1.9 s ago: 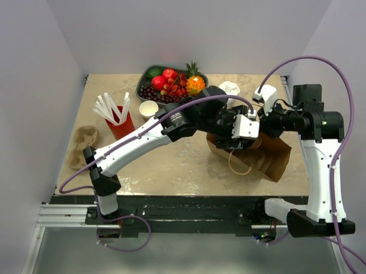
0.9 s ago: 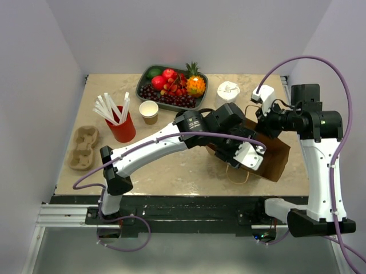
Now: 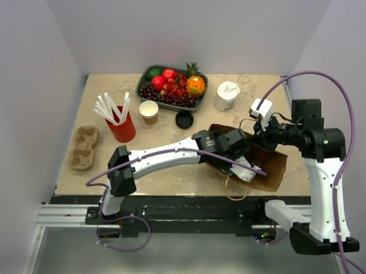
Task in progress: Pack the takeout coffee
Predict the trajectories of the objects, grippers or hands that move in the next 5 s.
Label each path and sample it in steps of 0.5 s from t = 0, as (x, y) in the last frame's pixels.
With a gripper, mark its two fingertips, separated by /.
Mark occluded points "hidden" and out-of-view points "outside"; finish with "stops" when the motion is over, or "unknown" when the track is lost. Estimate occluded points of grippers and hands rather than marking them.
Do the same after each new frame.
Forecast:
brown paper bag: (247, 158) (245, 159) (241, 155) (237, 154) (232, 157) (226, 159) (223, 158) (220, 156) (219, 154) stops
robot's left gripper: (232, 143)/(223, 157) (226, 140)/(221, 156) (221, 142)/(216, 158) (215, 144)/(210, 159) (213, 142)/(208, 157) (210, 143)/(206, 158) (205, 142)/(203, 158) (202, 141)/(201, 157) (205, 139)/(203, 155) (207, 136)/(206, 152) (208, 133)/(208, 149)
robot's right gripper: (250, 139)/(250, 138) (248, 142)/(248, 142) (243, 142)/(244, 142) (243, 138)/(243, 137) (242, 141)/(246, 132) (241, 149)/(242, 147) (240, 154)/(240, 153) (238, 152)/(238, 151) (237, 151)/(237, 151) (237, 148)/(238, 148) (240, 147)/(240, 146)

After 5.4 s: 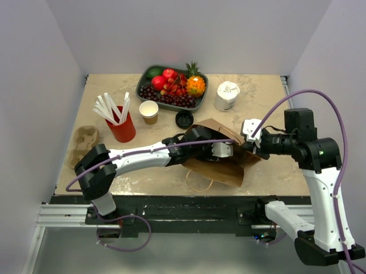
brown paper bag: (221, 152) (224, 148) (228, 147) (227, 146) (223, 144) (225, 138) (230, 133) (235, 128) stops
robot's left gripper: (209, 133)/(210, 149) (213, 132)/(214, 148) (219, 131)/(220, 146) (216, 130)/(217, 145) (208, 131)/(210, 151) (212, 124)/(215, 146) (221, 100)/(227, 124) (206, 76)/(218, 98) (163, 60)/(181, 77) (117, 77)/(128, 82) (127, 86)/(132, 88)
robot's right gripper: (240, 147)/(240, 146) (242, 146)/(242, 145) (244, 145)/(244, 144) (243, 142)/(243, 141) (239, 137)/(239, 136) (238, 134)/(238, 133) (254, 117)/(254, 116) (250, 118)/(258, 107) (251, 93)/(270, 76) (243, 85)/(260, 71) (240, 85)/(257, 71)

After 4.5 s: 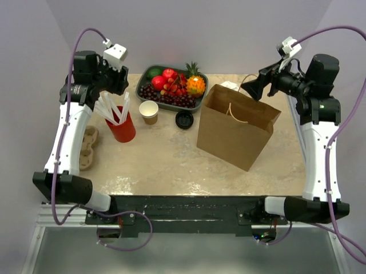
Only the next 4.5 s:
white wrapped straw: (124, 112) (124, 112) (124, 112) (123, 111) (131, 101) (164, 83) (198, 71) (213, 102) (216, 116) (209, 114)
robot's left gripper: (118, 78)/(128, 83) (127, 86)/(132, 88) (122, 90)/(130, 92) (127, 92)/(128, 92) (122, 74)/(122, 74) (134, 42)/(134, 42) (198, 43)/(198, 43) (230, 60)/(230, 61) (215, 45)/(225, 61) (128, 40)/(152, 51)
robot's right gripper: (242, 84)/(259, 71) (240, 85)/(257, 71) (240, 86)/(256, 72) (240, 86)/(257, 72) (240, 84)/(257, 70) (247, 70)/(268, 59) (267, 61)/(294, 57) (269, 67)/(296, 64) (265, 74)/(292, 69) (274, 80)/(302, 79)

